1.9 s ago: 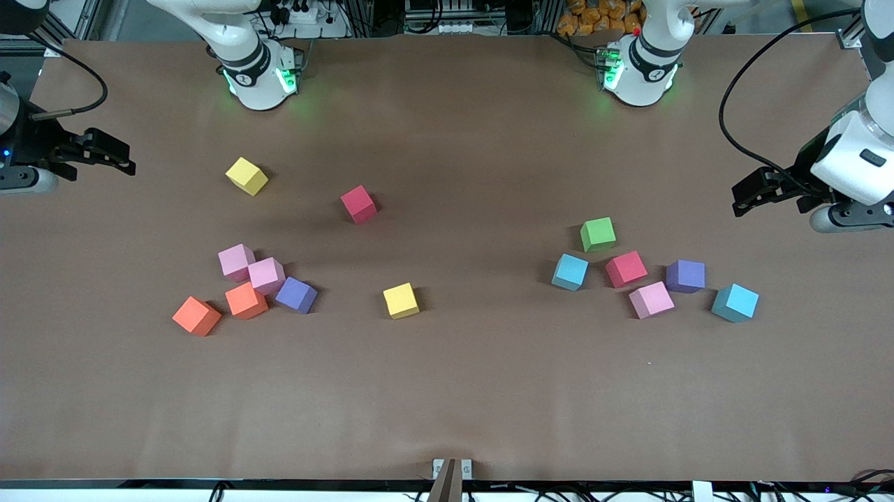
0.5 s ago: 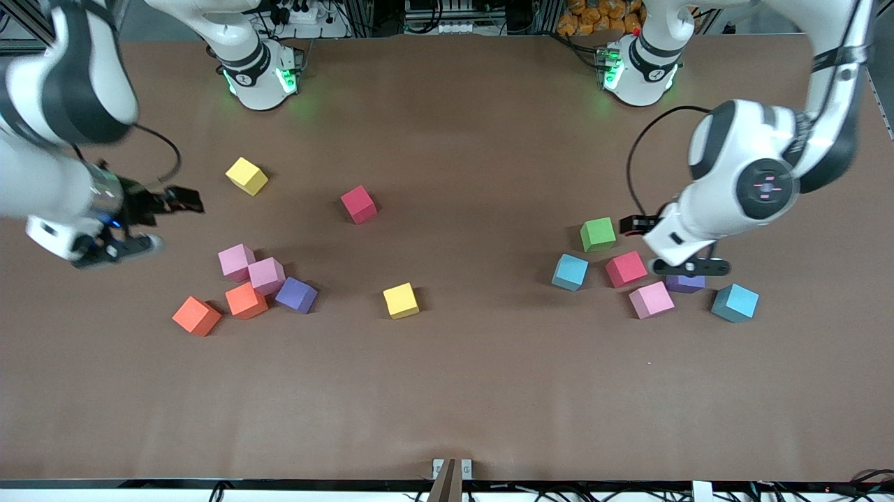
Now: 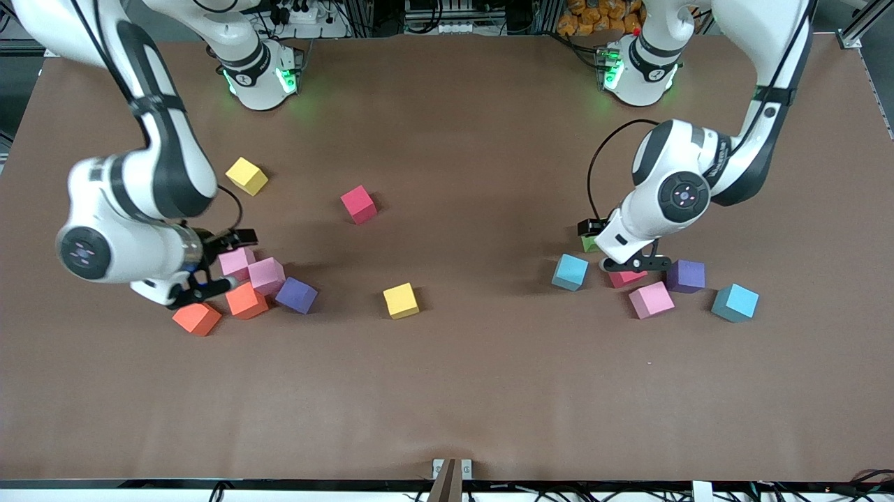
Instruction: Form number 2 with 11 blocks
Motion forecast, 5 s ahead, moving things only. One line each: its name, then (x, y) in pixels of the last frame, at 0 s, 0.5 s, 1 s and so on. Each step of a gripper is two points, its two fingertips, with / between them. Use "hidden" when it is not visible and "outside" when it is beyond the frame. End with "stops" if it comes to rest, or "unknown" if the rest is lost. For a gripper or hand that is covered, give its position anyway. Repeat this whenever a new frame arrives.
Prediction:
green block: (598, 234) (598, 234) (598, 234) (597, 235) (596, 235) (570, 221) (520, 190) (470, 159) (455, 149) (446, 142) (444, 141)
pink block: (267, 275) (267, 275) (267, 275) (267, 275) (267, 275) (268, 275) (269, 276) (271, 277) (287, 269) (305, 259) (322, 244)
robot's left gripper: (588, 234)/(627, 232) (582, 234)/(619, 231) (580, 235)/(616, 230) (578, 236)/(613, 231) (580, 235)/(608, 231) (567, 232)/(588, 230) (495, 194)/(516, 192) (455, 151)/(475, 149) (434, 136)/(453, 134) (432, 133)/(451, 131) (424, 127)/(456, 124)
robot's right gripper: (214, 254)/(252, 240) (239, 275)/(274, 262) (246, 275)/(281, 263) (248, 276)/(281, 265) (250, 276)/(283, 266) (258, 274)/(285, 266) (262, 274)/(282, 269) (260, 274)/(280, 268) (274, 264)/(296, 260) (295, 251)/(316, 248) (312, 235)/(335, 229)

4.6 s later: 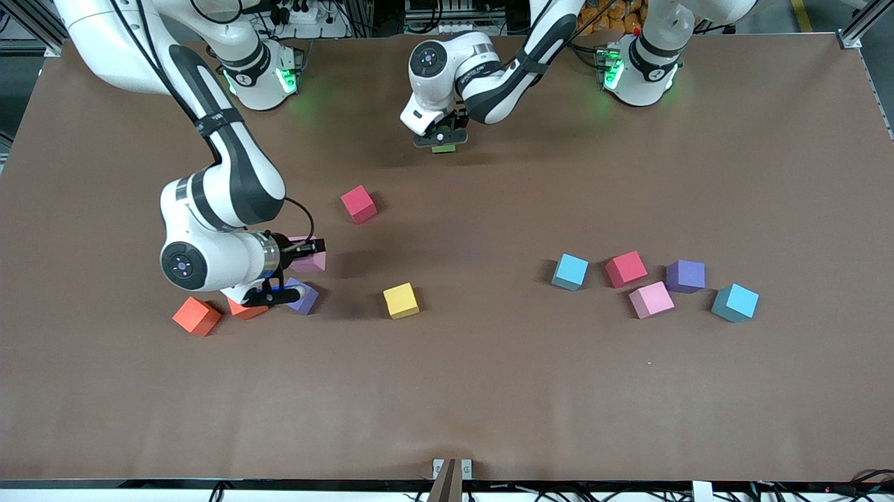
pink block: (309, 257) (326, 241) (343, 226) (362, 212) (383, 201) (397, 186) (399, 167) (408, 154) (416, 146) stops
robot's left gripper: (430, 132)/(452, 130) (423, 127)/(455, 124) (426, 113)/(461, 109) (457, 148)/(495, 140) (525, 205)/(564, 191) (569, 249)/(610, 241) (571, 259)/(611, 262) (560, 259)/(598, 269) (550, 260)/(587, 272) stops
robot's right gripper: (297, 249)/(319, 245) (316, 232)/(338, 225) (328, 220)/(348, 208) (343, 212)/(359, 194) (384, 195)/(394, 175) (387, 192)/(391, 173) (393, 169)/(394, 150) (403, 154)/(404, 136) (409, 153)/(410, 136) stops

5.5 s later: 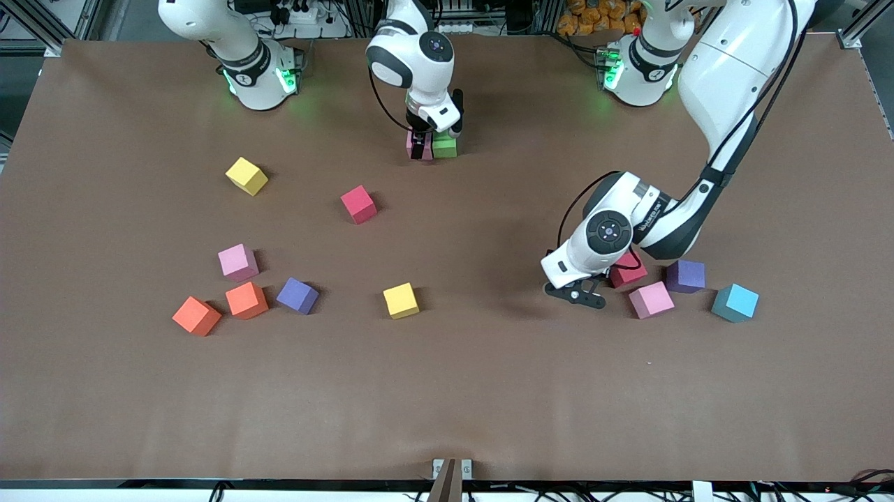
light blue block: (570, 272) (567, 276) (566, 269) (565, 263) (558, 257) (549, 251) (539, 245) (533, 235) (526, 213) (516, 186) (486, 164)
red block: (359, 204) (359, 204) (359, 204) (359, 204) (359, 204) (359, 204) (359, 204) (359, 204) (354, 213) (347, 249) (330, 257)
robot's left gripper: (558, 270)/(581, 276) (558, 271)/(581, 272) (565, 264)/(588, 260) (553, 259)/(575, 251) (548, 256)/(570, 247) (546, 255)/(568, 246) (520, 241)/(538, 228) (519, 234)/(533, 218) (520, 221)/(529, 201) (513, 195)/(517, 174) (483, 174)/(485, 155)
robot's right gripper: (414, 157)/(416, 129) (415, 159)/(418, 130) (406, 159)/(412, 129) (368, 198)/(384, 165) (326, 235)/(350, 206) (338, 223)/(363, 198) (352, 210)/(377, 187) (347, 211)/(371, 190) (347, 217)/(364, 203) (334, 251)/(354, 237) (315, 256)/(336, 243)

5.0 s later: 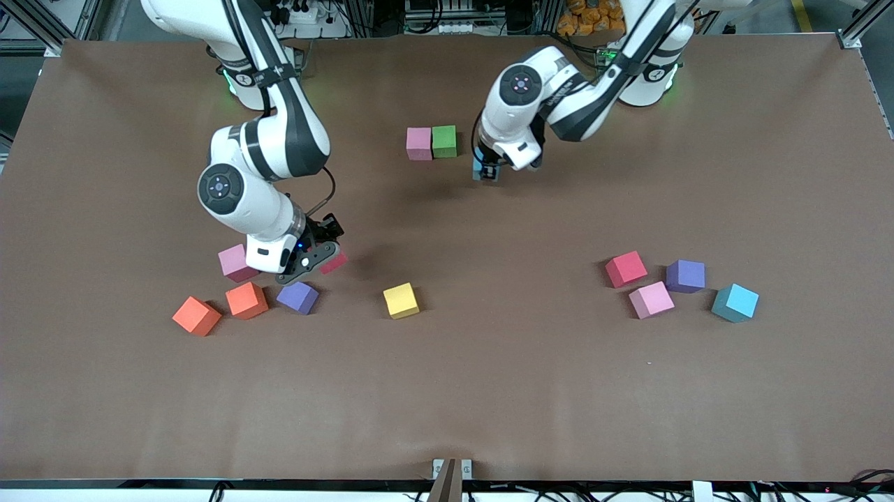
light blue block: (486, 165) (478, 152) (474, 146) (472, 142) stops
red block: (330, 257) (328, 256) (327, 254) (327, 252) (327, 252) (327, 252) (336, 248) (348, 241) (354, 238) (356, 238) (373, 231)
robot's left gripper: (484, 175)/(486, 156) (474, 159)/(475, 140) (472, 157)/(472, 138) (470, 151)/(470, 132) stops
robot's right gripper: (315, 257)/(336, 243) (311, 255)/(332, 242) (312, 252)/(332, 239) (312, 252)/(332, 239) (312, 252)/(332, 239) (311, 252)/(332, 239) (313, 250)/(334, 239) (338, 237)/(360, 229) (343, 234)/(365, 227) (344, 234)/(366, 227) (356, 228)/(379, 223)

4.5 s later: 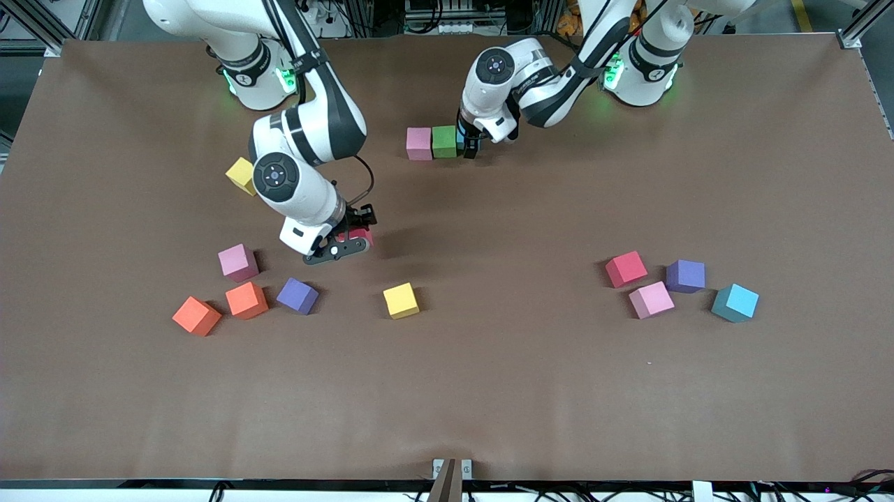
red block: (356, 238) (374, 231) (392, 223) (409, 215) (420, 208) (425, 204) (444, 195) (461, 185) (464, 175) (466, 170) (467, 166)
robot's left gripper: (466, 153)/(467, 124) (465, 154)/(466, 128) (465, 158)/(467, 127) (467, 158)/(468, 126) (468, 157)/(469, 126) (470, 163)/(472, 131) (481, 183)/(487, 150) (519, 216)/(534, 185) (566, 248)/(587, 219) (595, 261)/(622, 236) (619, 265)/(649, 244)
robot's right gripper: (344, 234)/(366, 227) (356, 228)/(379, 223) (375, 219)/(398, 216) (398, 207)/(420, 207) (410, 202)/(432, 202) (414, 200)/(436, 200) (437, 191)/(457, 191) (450, 181)/(470, 180) (453, 173)/(473, 173) (454, 168)/(474, 168) (455, 163)/(475, 163)

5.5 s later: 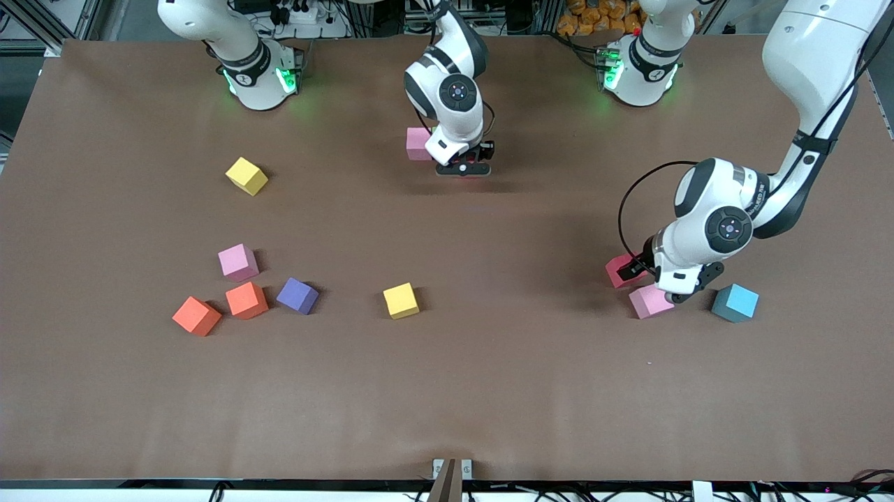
red block: (626, 269) (626, 269) (626, 269) (626, 269) (625, 269) (618, 267) (611, 264) (586, 258) (549, 246) (516, 229) (500, 220)
robot's left gripper: (624, 271)/(653, 249) (619, 273)/(648, 252) (610, 275)/(639, 255) (609, 275)/(637, 256) (612, 276)/(638, 259) (617, 274)/(639, 261) (607, 267)/(627, 257) (583, 260)/(605, 251) (541, 244)/(563, 238) (507, 229)/(530, 224) (482, 219)/(505, 216)
robot's right gripper: (457, 161)/(477, 161) (456, 160)/(478, 160) (453, 158)/(486, 158) (453, 168)/(487, 168) (436, 197)/(471, 195) (405, 242)/(441, 232) (381, 284)/(418, 273) (381, 307)/(417, 295) (384, 316)/(419, 304) (381, 314)/(416, 302) (384, 313)/(408, 306)

